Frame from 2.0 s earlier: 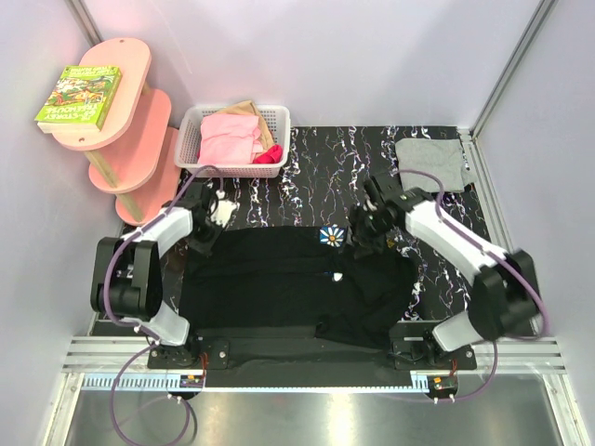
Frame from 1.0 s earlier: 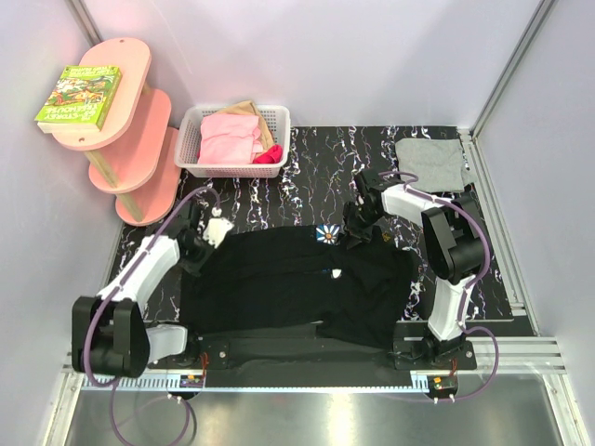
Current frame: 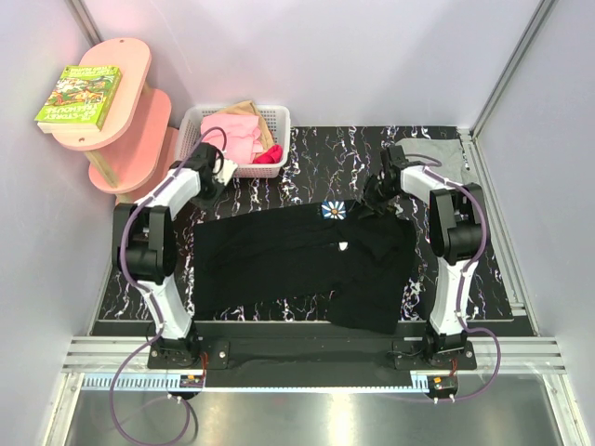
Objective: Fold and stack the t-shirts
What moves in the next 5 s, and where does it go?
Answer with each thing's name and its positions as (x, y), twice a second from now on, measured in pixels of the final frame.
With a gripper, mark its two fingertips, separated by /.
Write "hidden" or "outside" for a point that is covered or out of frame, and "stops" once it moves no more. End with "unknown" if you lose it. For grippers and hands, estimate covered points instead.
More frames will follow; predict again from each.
robot's left gripper: (205, 209)/(206, 210) (200, 239)/(203, 241) (201, 264)/(209, 269) (202, 260)/(216, 269) (212, 263)/(212, 263) (188, 211)/(188, 211) (181, 181)/(181, 181) (185, 226)/(185, 226) (180, 254)/(181, 255) (174, 223)/(194, 246) (216, 224)/(232, 240)
robot's right gripper: (351, 210)/(360, 217) (354, 217)/(363, 223) (354, 217)/(363, 223) (354, 217)/(363, 223) (354, 217)/(363, 223) (354, 218)/(362, 223) (353, 219)/(360, 223) (353, 220)/(360, 224) (354, 221)/(361, 226) (355, 221)/(368, 229) (348, 229)/(363, 236)

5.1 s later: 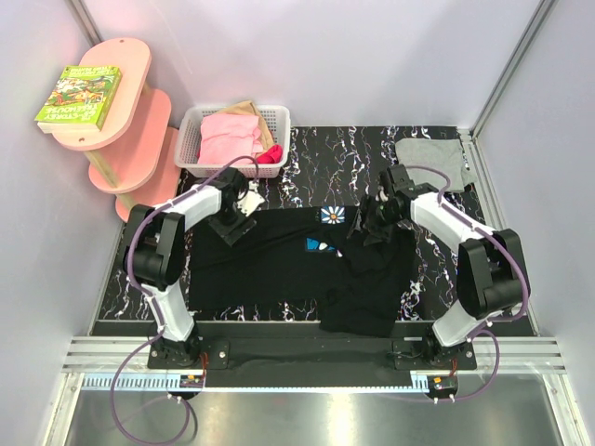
robot's left gripper: (216, 229)/(231, 245) (213, 230)/(228, 246) (207, 232)/(222, 248) (207, 232)/(222, 249) (207, 233)/(221, 249) (206, 234)/(221, 250) (206, 234)/(221, 250) (206, 234)/(220, 250) (205, 236)/(219, 252) (199, 232)/(213, 249) (194, 241)/(208, 259)
robot's right gripper: (349, 235)/(364, 242) (352, 269)/(367, 274) (354, 274)/(370, 280) (343, 274)/(352, 278) (341, 272)/(357, 279) (350, 274)/(353, 275) (358, 273)/(358, 273) (368, 287)/(368, 287) (362, 294)/(391, 303) (337, 229)/(366, 237) (351, 239)/(378, 250)

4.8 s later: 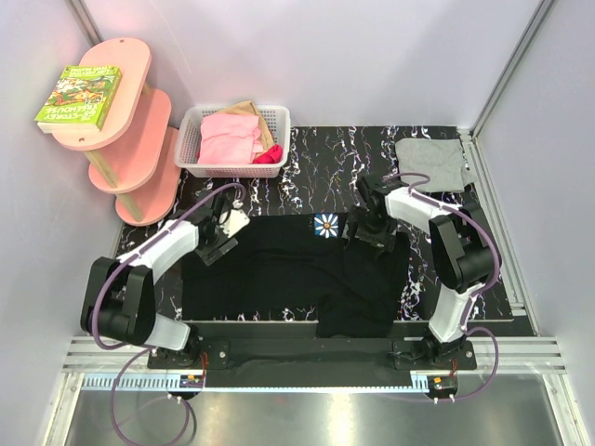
black t-shirt with daisy print: (298, 270) (305, 253) (309, 243) stops
robot's left gripper: (194, 240)/(208, 258) (198, 226)/(210, 243) (190, 206)/(206, 225) (178, 249)/(196, 270) (185, 267)/(200, 289) (185, 257)/(201, 277) (185, 252)/(201, 271) (185, 253)/(202, 272) (187, 260)/(200, 275) (184, 261)/(202, 281) (199, 266)/(215, 286)
robot's right gripper: (347, 247)/(375, 256) (353, 224)/(378, 237) (358, 213)/(385, 223) (321, 282)/(353, 269) (341, 307)/(368, 290) (350, 321)/(375, 308) (354, 324)/(378, 312) (355, 309)/(380, 299) (369, 310)/(378, 307) (374, 313)/(374, 313) (374, 313)/(374, 313)

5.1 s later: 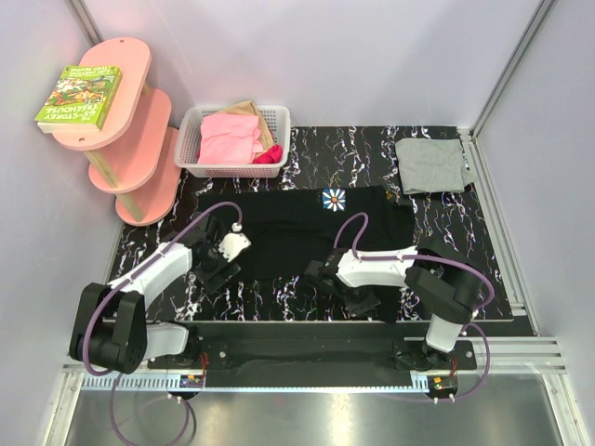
black t-shirt with daisy print: (309, 242) (309, 242) (309, 242) (304, 254) (299, 255) (296, 247) (294, 241) (292, 236) stops
robot's left gripper: (202, 267)/(217, 287) (206, 271)/(218, 287) (210, 273)/(210, 273) (194, 278)/(196, 280) (188, 276)/(189, 279) (191, 238)/(191, 239) (192, 234)/(193, 234) (195, 222)/(195, 223) (190, 212)/(195, 221) (170, 180)/(180, 192) (202, 214)/(209, 225)
robot's right gripper: (374, 314)/(374, 314) (374, 314)/(374, 314) (370, 314)/(370, 314) (369, 324)/(369, 324) (371, 314)/(371, 314) (377, 279)/(377, 279) (370, 247)/(370, 247) (366, 225)/(366, 225) (351, 211)/(377, 209) (360, 182)/(390, 179) (330, 233)/(358, 241)

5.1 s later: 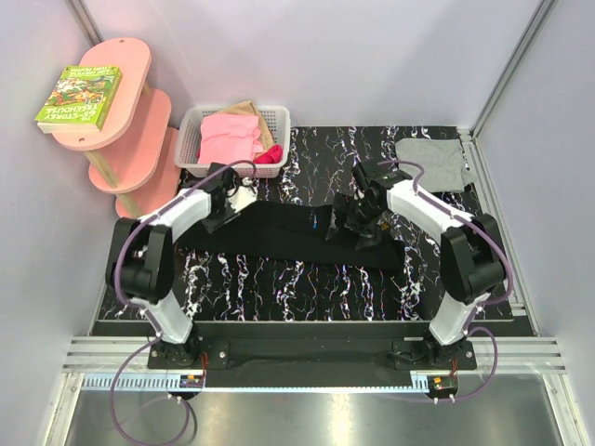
black t-shirt with daisy print: (292, 234) (288, 227) (288, 227) (288, 228) (288, 229) (288, 229) (288, 229) (288, 229) (290, 230) (301, 229) (304, 224)
robot's left gripper: (203, 217)/(209, 227) (189, 217)/(195, 225) (184, 229)/(189, 236) (190, 234)/(194, 241) (189, 229)/(194, 236) (189, 226)/(194, 233) (187, 226)/(191, 233) (187, 230)/(191, 236) (189, 240)/(193, 246) (203, 267)/(205, 274) (222, 277)/(223, 284)
robot's right gripper: (328, 237)/(356, 246) (339, 213)/(362, 227) (346, 207)/(370, 221) (340, 219)/(362, 236) (342, 241)/(364, 258) (332, 199)/(351, 218) (334, 225)/(355, 242) (334, 229)/(355, 246) (343, 223)/(365, 240) (347, 201)/(368, 218) (342, 179)/(362, 195)

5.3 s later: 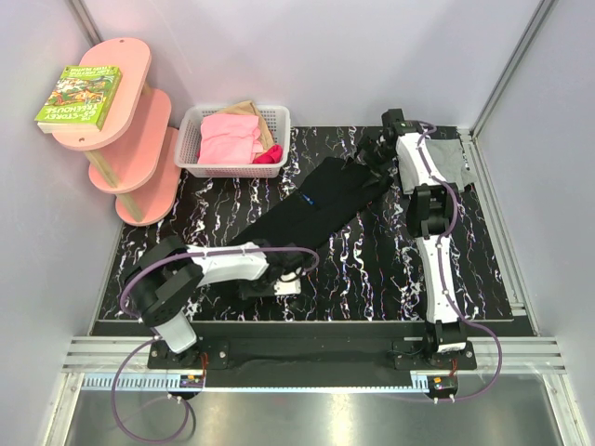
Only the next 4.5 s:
black t-shirt with daisy print: (306, 222) (312, 231) stops
robot's left gripper: (240, 286)/(240, 293) (263, 303)/(263, 309) (272, 264)/(274, 270) (191, 218)/(199, 224) (168, 232)/(176, 234) (155, 237)/(162, 237) (158, 240)/(165, 240) (154, 241)/(161, 241) stops
robot's right gripper: (345, 170)/(364, 186) (354, 164)/(372, 181) (356, 153)/(375, 168) (289, 177)/(319, 173) (276, 282)/(296, 257) (258, 296)/(276, 269) (247, 310)/(264, 283) (245, 309)/(262, 285) (246, 305)/(264, 285) (255, 300)/(263, 291)

